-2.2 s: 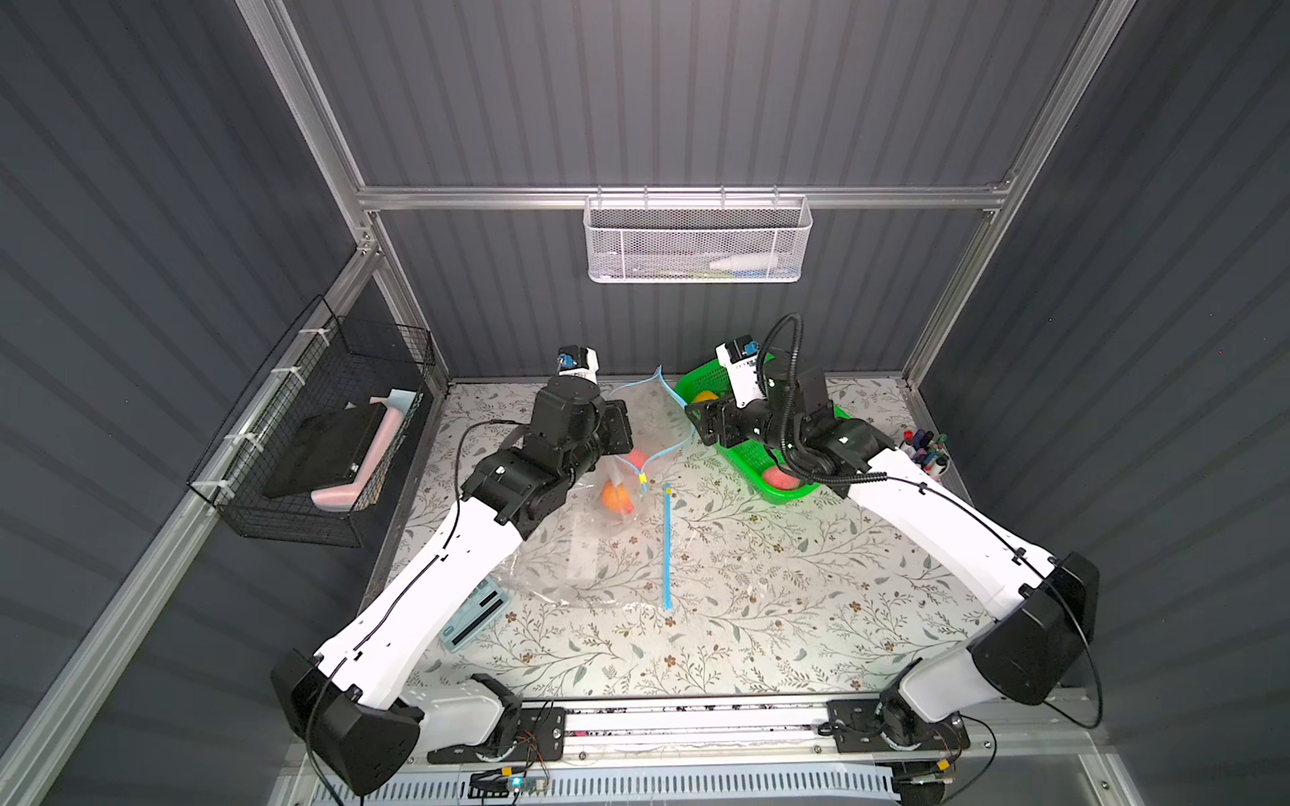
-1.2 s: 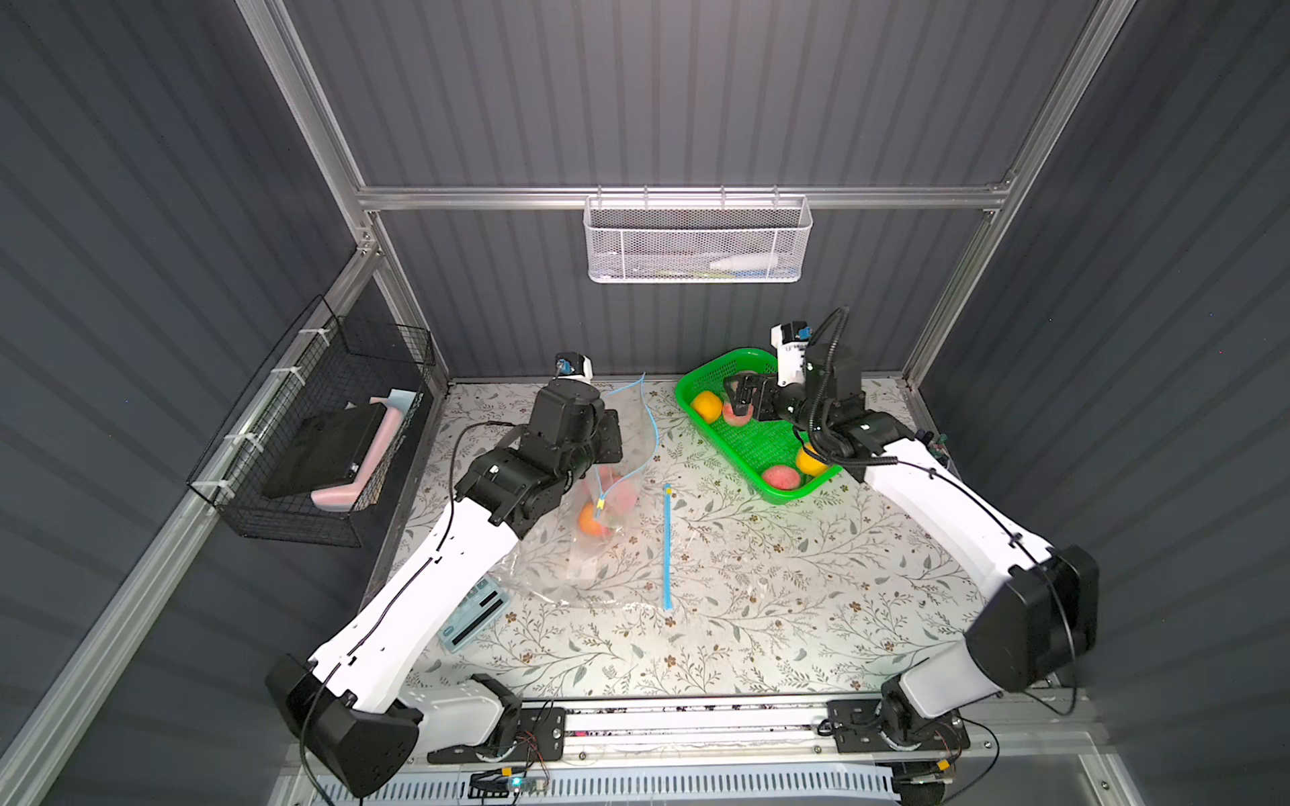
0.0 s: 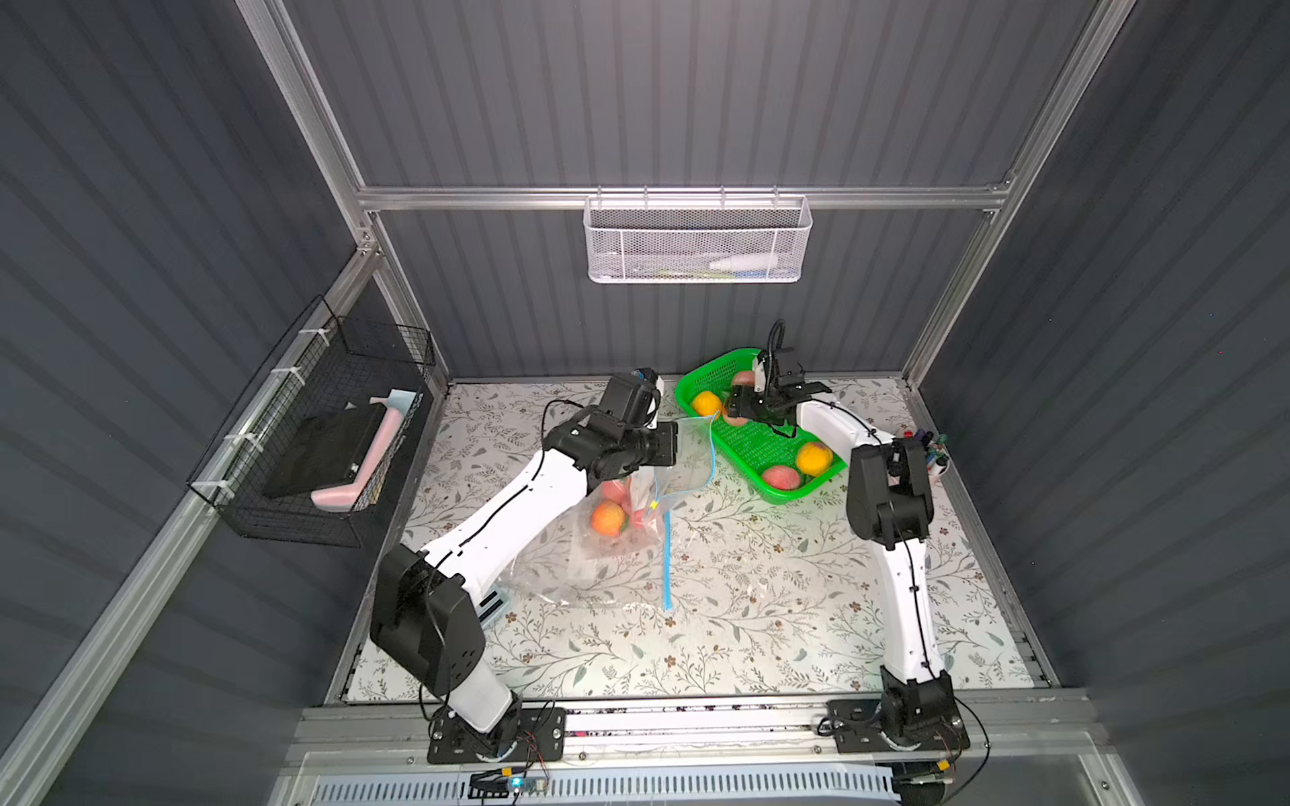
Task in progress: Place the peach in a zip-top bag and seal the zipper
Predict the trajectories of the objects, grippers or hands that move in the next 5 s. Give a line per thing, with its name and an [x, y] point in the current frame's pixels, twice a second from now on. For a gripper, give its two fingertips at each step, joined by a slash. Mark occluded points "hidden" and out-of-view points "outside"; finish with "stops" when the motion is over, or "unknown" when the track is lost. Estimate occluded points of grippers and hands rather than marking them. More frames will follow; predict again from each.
pink peach: [738, 411] [738, 411] [755, 411] [744, 420] [710, 439] [691, 445] [651, 472] [652, 469] [654, 469] stops
robot's left gripper: [670, 441]/[671, 441] [670, 441]/[671, 441] [673, 442]/[674, 442] [676, 443]/[677, 443] [675, 445]/[676, 445] [661, 427]/[663, 427] [649, 424]/[650, 424] [620, 422]/[622, 422] [634, 423]/[635, 423] [642, 433]/[643, 433] [644, 437]/[646, 437]
robot's right gripper: [725, 405]/[755, 410] [727, 403]/[751, 407] [760, 397]/[783, 405] [754, 417]/[769, 419] [707, 441]/[720, 438] [687, 450]/[707, 441] [684, 436]/[712, 421] [743, 408]/[784, 410] [724, 395]/[758, 403] [699, 409]/[728, 419] [697, 402]/[722, 411]

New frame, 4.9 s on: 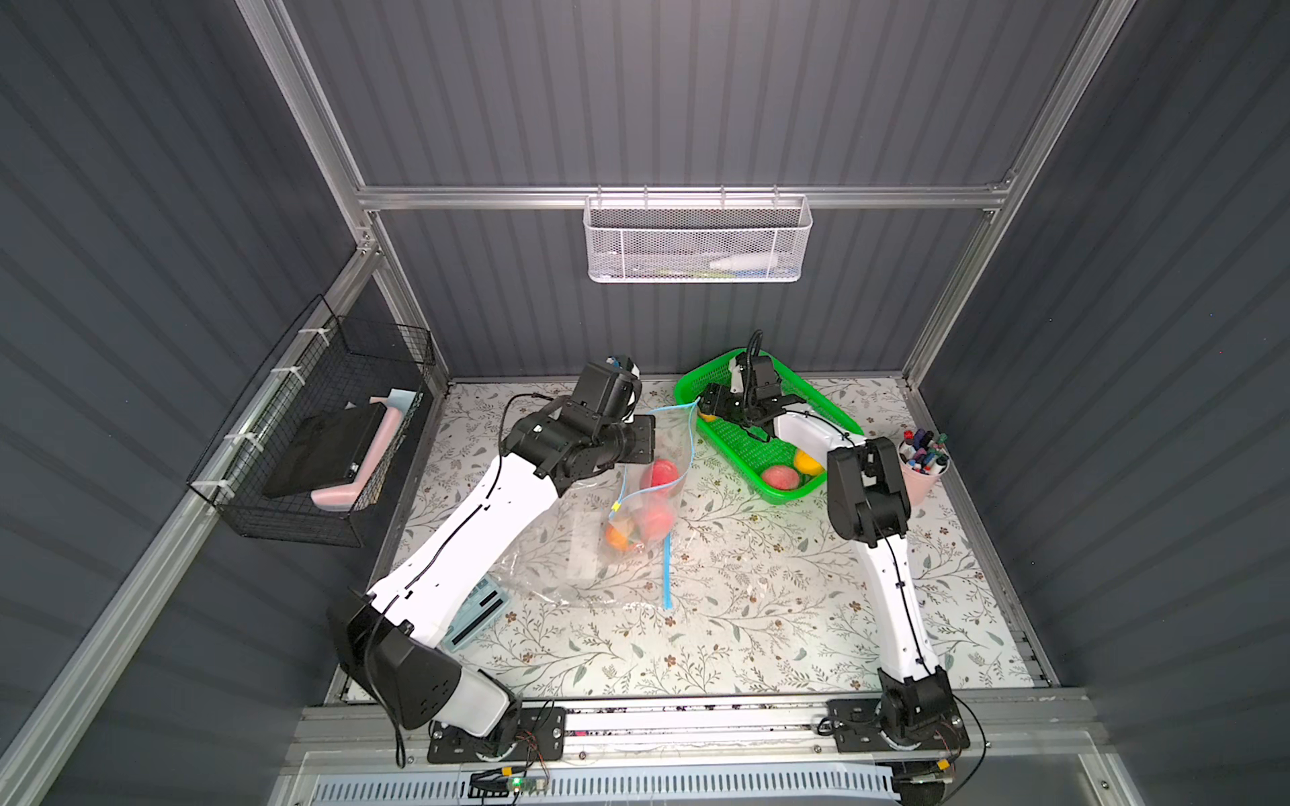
pink peach: [659, 478] [659, 478] [659, 480] [667, 488] [669, 479] [667, 474] [660, 470] [659, 472] [659, 474] [671, 484] [691, 499]
yellow bell pepper: [712, 407] [713, 407] [738, 401] [756, 399] [717, 407] [693, 421] [687, 431] [677, 441] [667, 451] [660, 474] [656, 506]
robot's right gripper: [696, 400]/[722, 409] [704, 403]/[725, 411] [733, 400]/[756, 407] [750, 399]/[771, 404] [713, 411]/[731, 402] [690, 430]/[707, 420] [680, 436]/[702, 425] [676, 436]/[708, 419] [701, 414]/[740, 398] [718, 406]/[752, 387] [721, 451]/[743, 414]

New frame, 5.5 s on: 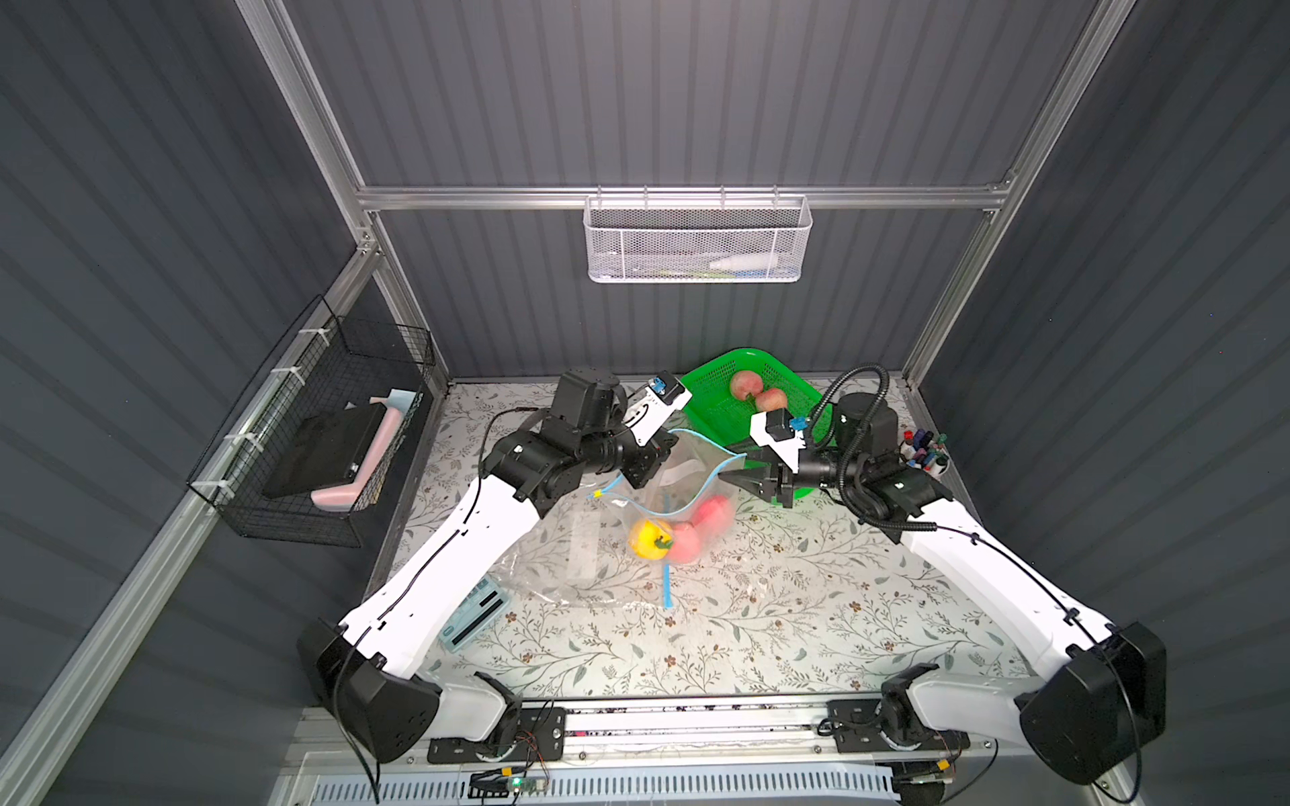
clear zip-top bag with blue zipper: [673, 500] [675, 497] [680, 492] [685, 490] [689, 490] [695, 489] stops
yellow bell pepper: [651, 538] [647, 531] [647, 524] [650, 522] [650, 523] [653, 521] stops
robot's left gripper: [676, 440]/[677, 441] [624, 394]/[676, 415] [559, 431]/[612, 438] [596, 468]/[634, 489] [626, 465]/[640, 477] [637, 474]/[638, 475] [645, 456]/[646, 456] stops
robot's right gripper: [720, 475]/[723, 452] [726, 467]/[726, 467] [744, 452]/[744, 451] [746, 450]/[746, 449] [748, 450]/[749, 450] [754, 449]/[754, 448] [768, 448]/[782, 432] [727, 437]/[750, 402] [651, 471]/[656, 441] [647, 463]/[649, 447] [648, 457]/[649, 444]

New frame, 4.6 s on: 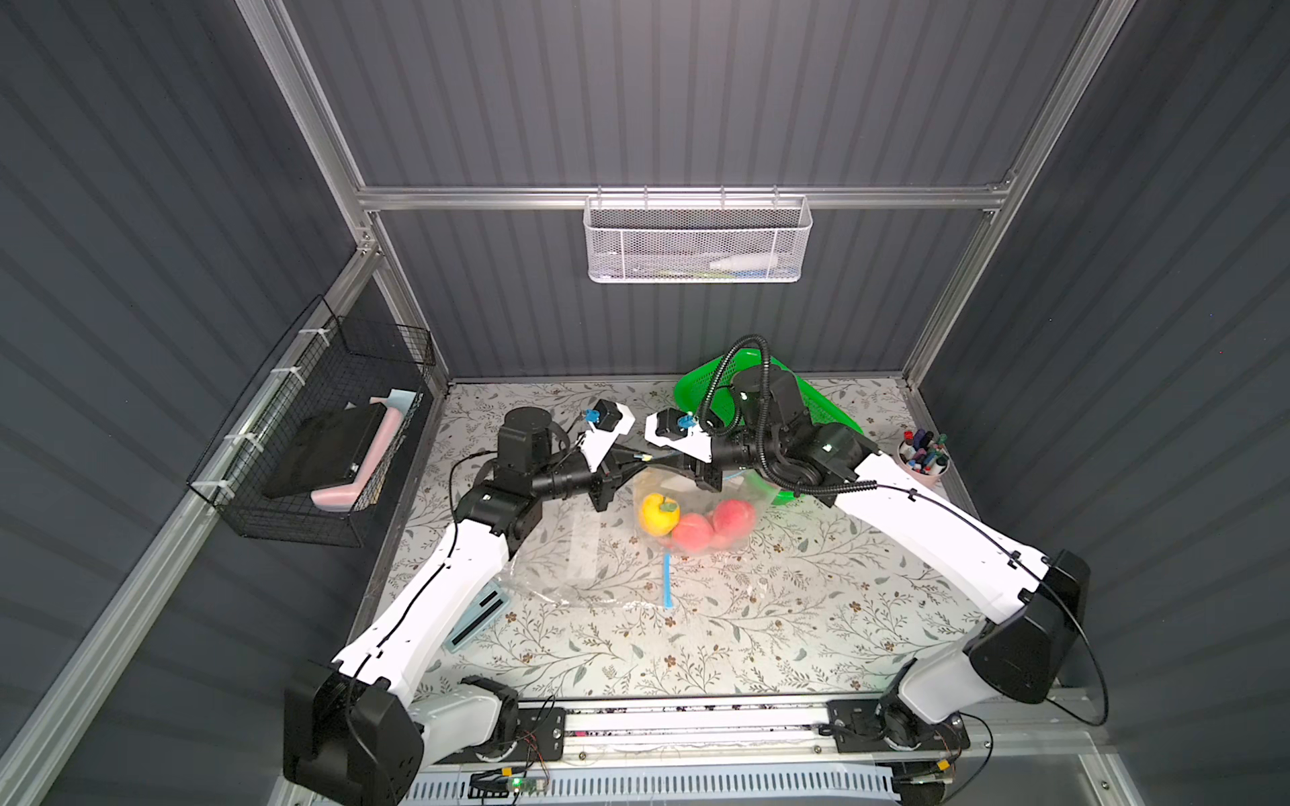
clear zip-top bag with blue zipper: [701, 494] [701, 494] [699, 496] [699, 498] [699, 502] [697, 500] [686, 498] [675, 497] stops
pink peach: [734, 518] [734, 518] [732, 514] [730, 514] [730, 518] [728, 512] [717, 510] [706, 509] [695, 508] stops
pink peach: [693, 532] [693, 532] [693, 534] [693, 536] [693, 540] [693, 538] [683, 537] [672, 535] stops
pink peach: [718, 534] [718, 534] [718, 532] [718, 532] [718, 534] [716, 530] [704, 530] [693, 530] [681, 530] stops
yellow bell pepper: [659, 514] [659, 514] [657, 520] [657, 524] [657, 528] [657, 530] [646, 529] [636, 529] stops
robot's left gripper: [652, 460]/[653, 461] [654, 462]/[654, 463] [650, 459]/[656, 469] [651, 464]/[651, 465] [650, 467]/[650, 469] [643, 463]/[649, 474] [652, 458]/[653, 460] [634, 445]/[635, 446] stops
robot's right gripper: [648, 464]/[649, 447] [647, 456]/[648, 444] [648, 457]/[648, 451] [648, 459]/[648, 454] [658, 462]/[657, 455] [667, 454]/[667, 448] [664, 459]/[664, 452] [682, 448]/[682, 440] [690, 446]/[693, 419] [660, 451]/[660, 421] [654, 448]/[654, 443]

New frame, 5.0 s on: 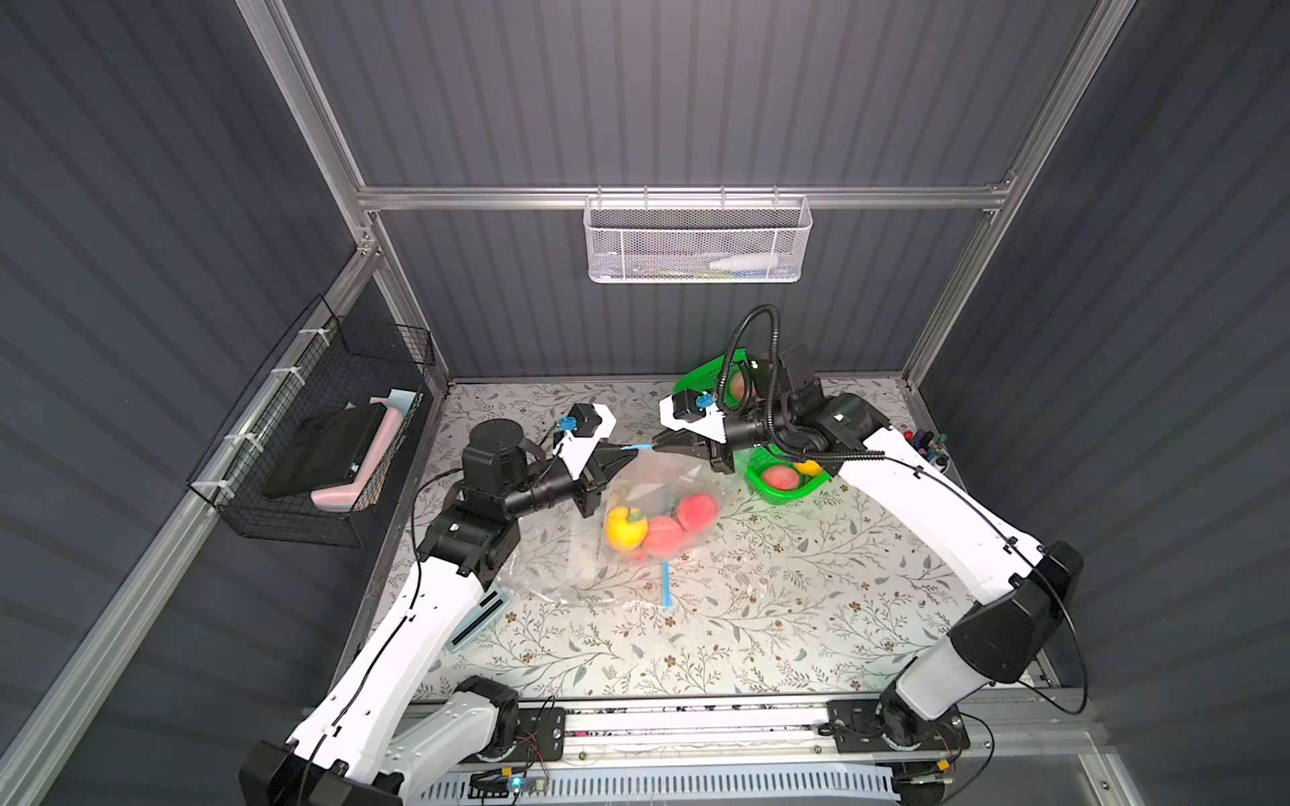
clear zip-top bag with blue zipper: [665, 500] [665, 498] [663, 496] [653, 491] [654, 480] [652, 455] [593, 396] [547, 395] [512, 407] [495, 410] [491, 431]
orange-red peach: [633, 546] [633, 546] [633, 544] [618, 542] [618, 529] [614, 518] [582, 461] [561, 447] [548, 447] stops
pink peach: [695, 512] [695, 510] [695, 512] [680, 513] [680, 501] [678, 486] [622, 413] [569, 394] [530, 393] hidden hidden
pink peach: [663, 536] [663, 536] [661, 534] [644, 534] [644, 521] [642, 505] [606, 439] [569, 419] [542, 415] hidden hidden
pink peach: [681, 532] [681, 532] [681, 532] [666, 534] [666, 521] [664, 515] [620, 441] hidden hidden hidden [542, 411]
yellow bell pepper: [627, 528] [627, 528] [625, 526] [606, 524] [606, 514] [605, 496] [572, 442] [545, 435] [526, 442] [524, 448] [511, 456]
robot's left gripper: [636, 451]/[637, 453] [635, 451]/[636, 452] [628, 448]/[629, 449] [598, 437]/[600, 438] [591, 434]/[592, 435] [597, 396]/[598, 396] [557, 334]/[558, 334] [462, 386]/[503, 367] [449, 399]/[500, 377] [522, 425]/[569, 413] [504, 448]/[547, 435]
robot's right gripper: [654, 448]/[654, 443] [655, 454]/[654, 437] [658, 446]/[657, 440] [701, 432]/[702, 425] [731, 420]/[733, 414] [726, 421]/[740, 395] [731, 420]/[756, 403] [697, 445]/[720, 443] [672, 456]/[702, 457] [650, 499]/[676, 503] [649, 503]/[675, 506]

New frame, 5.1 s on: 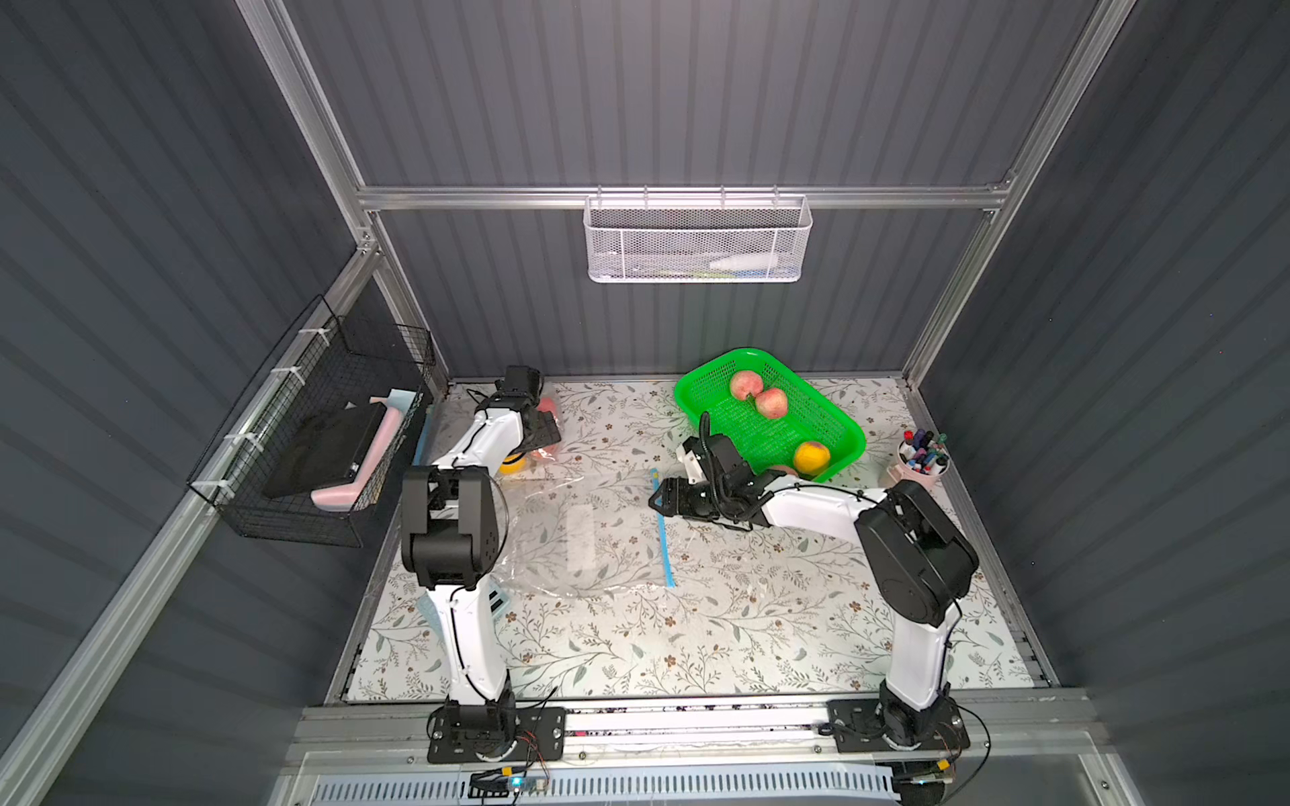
clear zip-top bag with blue zipper: [584, 536] [584, 536] [582, 535] [580, 533] [584, 530] [610, 526] [646, 523] stops
robot's left gripper: [501, 450]/[545, 435] [526, 455]/[568, 440] [576, 505]/[611, 489] [577, 512]/[611, 496] [575, 511]/[607, 498] [578, 510]/[613, 498] [637, 506]/[676, 507] [663, 531]/[701, 539] [668, 531]/[708, 536] [672, 532]/[700, 533] [672, 534]/[689, 534]
robot's right gripper: [649, 503]/[674, 507] [652, 516]/[668, 519] [642, 513]/[654, 516] [638, 516]/[649, 519] [626, 494]/[636, 497] [657, 495]/[658, 496] [692, 492]/[693, 492] [693, 494]/[693, 495] [692, 498]/[693, 498] [692, 499]/[693, 499] [709, 478]/[722, 493]

